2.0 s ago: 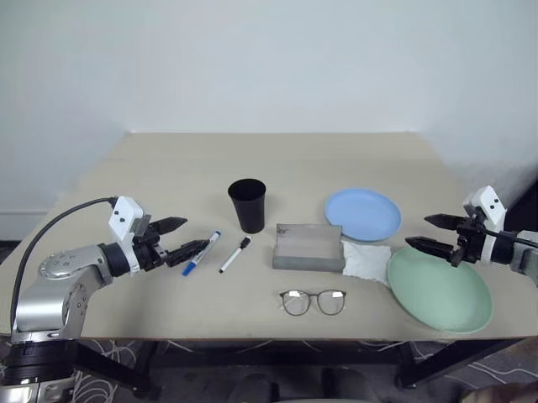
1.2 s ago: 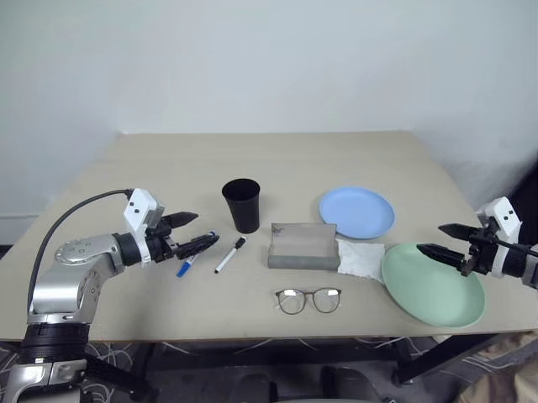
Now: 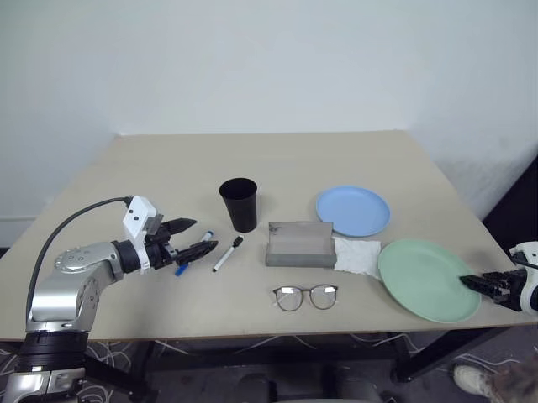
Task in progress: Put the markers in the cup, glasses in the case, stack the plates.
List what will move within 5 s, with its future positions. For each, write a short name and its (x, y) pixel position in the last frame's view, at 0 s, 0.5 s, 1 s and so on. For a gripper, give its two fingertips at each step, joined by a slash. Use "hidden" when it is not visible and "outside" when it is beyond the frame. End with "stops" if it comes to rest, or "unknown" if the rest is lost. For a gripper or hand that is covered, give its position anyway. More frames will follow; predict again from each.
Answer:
green plate: (430, 280) (434, 285) (425, 229) (386, 202) (353, 192) (350, 201) (347, 210) (343, 209) (338, 206) (332, 204) (329, 205)
white tissue: (356, 256) (356, 255) (351, 253) (350, 255) (351, 260) (351, 261) (351, 263) (348, 260) (343, 256) (338, 252) (336, 253)
eyeglasses: (305, 296) (304, 295) (300, 293) (298, 297) (298, 303) (298, 305) (298, 306) (295, 303) (291, 298) (287, 294) (285, 296)
gray glasses case: (301, 244) (300, 244) (295, 242) (292, 245) (292, 249) (292, 250) (292, 251) (289, 249) (285, 246) (281, 243) (278, 245)
black-capped marker: (228, 254) (226, 253) (222, 253) (219, 256) (217, 260) (217, 262) (217, 263) (215, 261) (211, 259) (208, 257) (205, 260)
blue-capped marker: (193, 254) (193, 253) (188, 255) (184, 258) (182, 262) (182, 263) (182, 264) (179, 262) (176, 261) (172, 259) (170, 262)
left gripper: (198, 222)/(219, 243) (199, 220)/(220, 241) (199, 223)/(220, 243) (196, 223)/(219, 243) (193, 223)/(217, 243) (192, 224)/(215, 244) (190, 224)/(214, 244) (193, 225)/(215, 249) (198, 227)/(216, 255) (202, 228)/(217, 260) (202, 228)/(218, 259)
right gripper: (481, 275)/(459, 278) (470, 270)/(461, 272) (460, 219)/(457, 219) (422, 193)/(419, 191) (387, 182)/(385, 179) (382, 193)/(379, 190) (377, 205)/(372, 201) (376, 217)/(370, 215) (373, 229)/(364, 232) (370, 241)/(359, 249) (343, 243)/(338, 246)

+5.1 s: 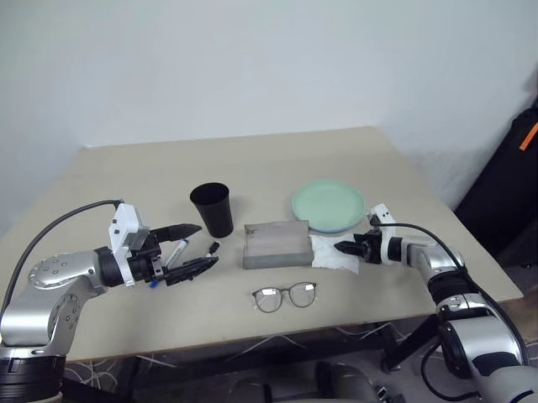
white tissue: (335, 254) (338, 251) (341, 241) (341, 200) (343, 208) stops
left gripper: (203, 228)/(219, 259) (203, 228)/(219, 258) (204, 226)/(221, 257) (204, 225)/(222, 255) (205, 228)/(224, 258) (228, 241)/(243, 272) (257, 256)/(267, 289) (275, 270)/(281, 298) (286, 281)/(288, 302) (294, 291)/(294, 305) (295, 296)/(295, 300)
right gripper: (338, 243)/(334, 245) (337, 235)/(335, 237) (339, 219)/(337, 223) (338, 181)/(338, 192) (346, 170)/(326, 175) (359, 173)/(344, 187) (368, 188)/(358, 212) (368, 199)/(359, 223) stops

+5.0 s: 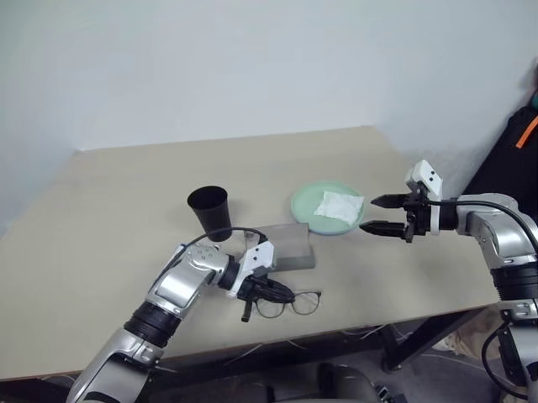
eyeglasses: (288, 304) (285, 263) (277, 246) (276, 260) (276, 272) (276, 282) stops
gray glasses case: (278, 249) (278, 249) (280, 250) (278, 258) (277, 267) (277, 274) (277, 274) (277, 274) (277, 276) (277, 278) (278, 285)
left gripper: (295, 296)/(295, 300) (291, 257)/(291, 261) (283, 242)/(282, 245) (283, 251)/(282, 260) (283, 257)/(282, 272) (284, 252)/(285, 272) (277, 245)/(278, 255) (272, 242)/(272, 244) (272, 246)/(272, 249) (272, 250)/(272, 253) (273, 264)/(274, 267)
right gripper: (370, 202)/(359, 226) (370, 201)/(359, 225) (368, 201)/(356, 224) (367, 202)/(356, 226) (366, 203)/(355, 228) (365, 211)/(359, 238) stops

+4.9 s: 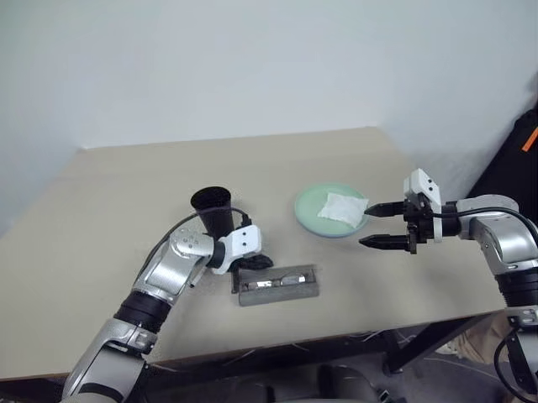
black-capped marker: (206, 267) (204, 267) (204, 267) (206, 266) (205, 266) (206, 265) (206, 264) (207, 266) (267, 238) (240, 139) (228, 160)
left gripper: (272, 262)/(273, 265) (276, 270)/(276, 273) (254, 239)/(255, 243) (224, 247)/(236, 256) (207, 255)/(223, 264) (207, 259)/(218, 265) (208, 263)/(216, 267) (208, 265)/(213, 269) (270, 237)/(272, 241) (241, 133)/(247, 136) (229, 151)/(234, 154)

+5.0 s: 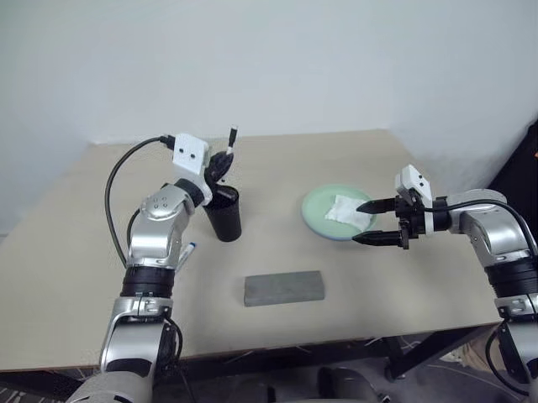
black-capped marker: (228, 160) (219, 173) (225, 175) (225, 178) hidden hidden hidden hidden hidden hidden hidden
blue-capped marker: (177, 267) (180, 264) (180, 264) (180, 265) (178, 265) (178, 266) (179, 265) (180, 264) (181, 267) (180, 195) (219, 155)
left gripper: (229, 151)/(234, 154) (220, 167)/(225, 170) (225, 172)/(230, 175) (224, 176)/(233, 180) (219, 174)/(241, 185) (205, 184)/(228, 197) (197, 213)/(218, 224) (188, 242)/(208, 251) (190, 247)/(198, 250) (188, 173)/(191, 177) (224, 131)/(228, 134)
right gripper: (355, 210)/(351, 238) (356, 193)/(351, 222) stops

